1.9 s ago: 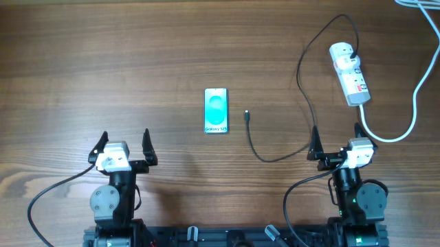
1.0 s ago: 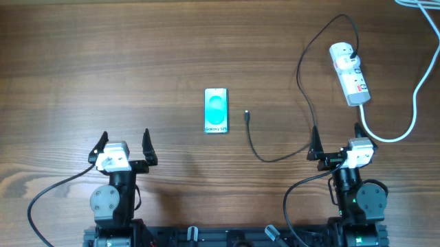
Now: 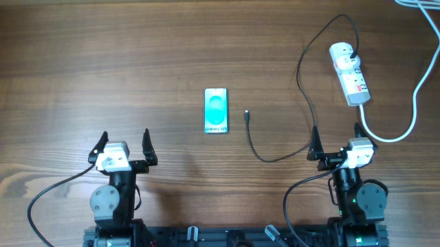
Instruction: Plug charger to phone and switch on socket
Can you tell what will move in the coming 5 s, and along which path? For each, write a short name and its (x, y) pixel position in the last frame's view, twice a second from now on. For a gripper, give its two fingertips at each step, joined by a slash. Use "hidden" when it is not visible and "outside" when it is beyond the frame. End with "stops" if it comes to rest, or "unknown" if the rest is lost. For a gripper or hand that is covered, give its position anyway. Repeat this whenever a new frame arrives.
robot's left gripper: (108, 132)/(146, 130) (148, 124)/(179, 146) (132, 131)/(171, 172) (131, 90)/(166, 98) (164, 100)/(201, 94) (185, 104)/(222, 100) (193, 97)/(228, 92) (200, 107)/(234, 104) (204, 106)/(236, 104) stops

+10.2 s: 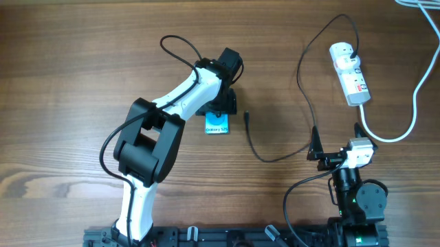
blue-screen Galaxy phone: (217, 111) (218, 115) (219, 116) (224, 111) (230, 102) (228, 94) (228, 93) (228, 90) (220, 85) (215, 82) (212, 79)
robot's left gripper: (207, 113)/(229, 113) (208, 117)/(230, 117) (210, 119)/(231, 118) (215, 112)/(236, 107) (225, 106)/(240, 93) (221, 100)/(234, 85) (221, 100)/(234, 85) (222, 96)/(235, 80) (215, 92)/(226, 73) (211, 90)/(220, 69) (207, 89)/(217, 68)
robot's right gripper: (315, 127)/(354, 124) (315, 127)/(354, 124) (315, 127)/(354, 124) (315, 127)/(354, 124) (315, 127)/(354, 124) (315, 127)/(354, 124) (315, 127)/(354, 124) (294, 139)/(307, 133) (287, 153)/(292, 140) (283, 140)/(298, 131) (257, 135)/(293, 129)

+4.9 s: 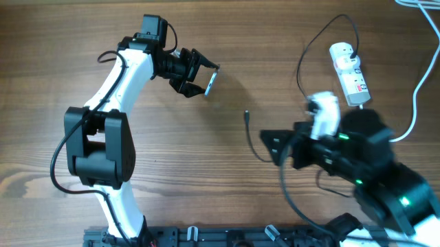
blue-screen Galaxy phone: (212, 81) (212, 71) (214, 60) (214, 51) (214, 53) (217, 55) hidden hidden hidden hidden hidden
robot's left gripper: (208, 89)/(217, 68) (209, 77)/(217, 56) (210, 68)/(217, 47) (210, 60)/(217, 38) (210, 63)/(217, 39) (213, 65)/(221, 42) (223, 72)/(232, 49) (222, 73)/(231, 50) stops
robot's right gripper: (262, 133)/(294, 125) (246, 108)/(286, 108) (296, 76)/(333, 91) (277, 74)/(312, 86) (266, 74)/(298, 87) (221, 84)/(256, 86) (213, 72)/(250, 77) (217, 66)/(252, 76) (220, 64)/(248, 73) (219, 61)/(243, 69) (224, 63)/(238, 68)

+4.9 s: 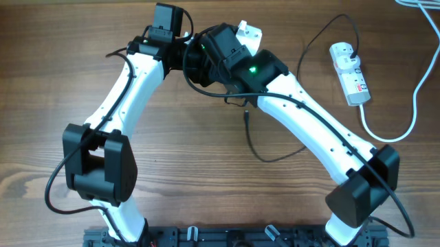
blue-screen Galaxy phone: hidden hidden hidden hidden (238, 64) (234, 63) (229, 59) (223, 56) (219, 55) (216, 55) (212, 57)
robot's left gripper: (224, 75)/(234, 51) (224, 74)/(234, 50) (220, 74)/(231, 47) (208, 71)/(216, 36) (219, 72)/(223, 38) (222, 73)/(225, 40) (223, 68)/(225, 45) (224, 62)/(224, 52) (224, 57)/(224, 56) (221, 57)/(221, 56) (215, 59)/(215, 58)
robot's right gripper: (222, 63)/(241, 69) (232, 66)/(233, 66) (236, 64)/(237, 64) (255, 41)/(256, 41) (251, 62)/(252, 63) (238, 58)/(239, 59) (231, 62)/(231, 63) (230, 59)/(231, 60) (229, 56)/(230, 62) (220, 47)/(236, 72) (259, 79)/(300, 89)

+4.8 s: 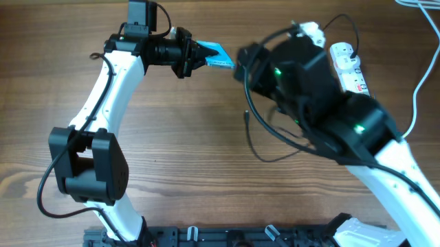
blue-screen Galaxy phone: (214, 55) (209, 60) (200, 65) (174, 69) (171, 71) (172, 74) (173, 75) (181, 65) (200, 42) (238, 43) (241, 39)
black charger cable: (305, 96) (305, 96) (305, 96) (305, 96) (305, 96) (305, 96) (305, 96) (303, 94) (299, 90) (294, 89) (293, 84)
robot's left gripper: (217, 56)/(217, 55) (213, 63)/(213, 62) (205, 68)/(206, 67) (172, 71)/(172, 70) (171, 75)/(172, 75) (173, 76)/(173, 75) (173, 76)/(173, 75) (173, 76)/(174, 75) (204, 45)/(204, 45) (239, 47)/(240, 47) (242, 42)/(243, 42)
robot's right gripper: (243, 55)/(280, 72) (262, 104)/(301, 109) (234, 134)/(266, 130) (238, 125)/(253, 123) (242, 124)/(255, 123) (246, 123)/(253, 122) (248, 122)/(251, 122) (248, 122)/(248, 122) (244, 111)/(244, 111) (237, 111)/(237, 111) (236, 101)/(236, 101)

